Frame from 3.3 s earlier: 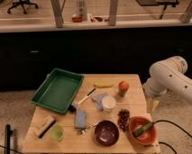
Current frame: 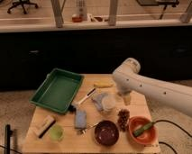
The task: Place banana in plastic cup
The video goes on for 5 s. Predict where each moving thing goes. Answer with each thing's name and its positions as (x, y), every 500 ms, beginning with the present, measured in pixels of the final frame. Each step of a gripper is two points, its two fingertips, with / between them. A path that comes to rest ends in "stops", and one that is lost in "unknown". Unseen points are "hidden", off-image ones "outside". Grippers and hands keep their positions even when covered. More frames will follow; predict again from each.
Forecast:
robot's right gripper: (128, 106)/(119, 87) (125, 103)/(117, 85) (124, 102)/(117, 84) (124, 101)/(118, 84) (124, 102)/(119, 85) (119, 100)/(113, 83) (115, 96)/(107, 80) (111, 96)/(104, 80) (108, 95)/(102, 79) (107, 94)/(103, 79) (106, 94)/(103, 79)

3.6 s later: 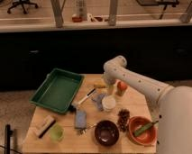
yellow banana: (104, 85) (104, 85) (104, 85) (104, 85) (102, 83) (101, 82) (99, 81) (96, 84) (93, 88) (89, 92) (85, 96)
robot's right gripper: (110, 96)/(103, 80) (107, 94)/(102, 79) (107, 94)/(103, 79) (105, 93)/(102, 80) (104, 90)/(103, 86) (103, 87)/(103, 86) (101, 84)/(101, 83) (97, 82)/(96, 81) (97, 84)/(97, 83) (96, 87)/(96, 86) (95, 90)/(94, 89)

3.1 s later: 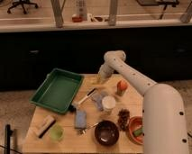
yellow banana: (99, 80) (95, 84) (92, 88) (88, 92) (85, 96) (81, 101) (77, 105) (74, 109) (70, 113) (67, 117) (63, 121)
robot's right gripper: (100, 83)/(100, 82) (96, 82)/(96, 81) (96, 85)/(96, 84) (96, 88)/(95, 87) (94, 91)/(94, 90) (92, 95)/(91, 94) (89, 98)/(88, 97) (83, 102)/(82, 101) (76, 107)/(75, 106) (71, 112)/(69, 111) (67, 118)/(66, 117)

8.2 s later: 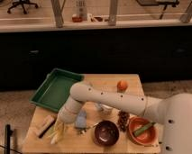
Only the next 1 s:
yellow banana: (57, 135) (56, 134) (54, 133)
robot's right gripper: (59, 135)/(57, 134) (57, 134)/(55, 134) (55, 133)/(53, 133)

